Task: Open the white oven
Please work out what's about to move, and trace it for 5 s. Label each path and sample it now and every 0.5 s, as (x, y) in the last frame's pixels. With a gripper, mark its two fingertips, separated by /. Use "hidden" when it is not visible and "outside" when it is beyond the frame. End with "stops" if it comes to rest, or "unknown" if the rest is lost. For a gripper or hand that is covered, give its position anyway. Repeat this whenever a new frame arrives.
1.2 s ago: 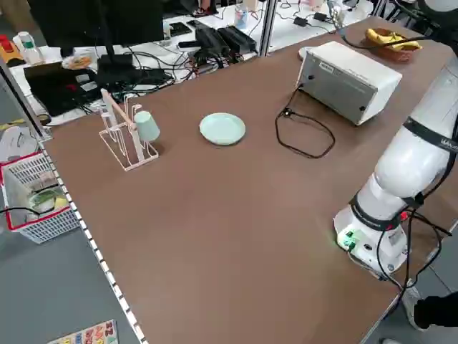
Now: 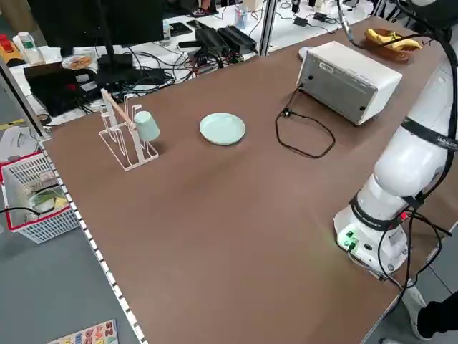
black robot gripper: outside outside (344, 50)/(378, 43) (347, 62)/(376, 57) (346, 64)/(376, 58) (346, 65)/(375, 59) (345, 67)/(374, 61) (344, 67)/(378, 61) (339, 56)/(375, 50) (332, 38)/(369, 31) (324, 19)/(362, 12)

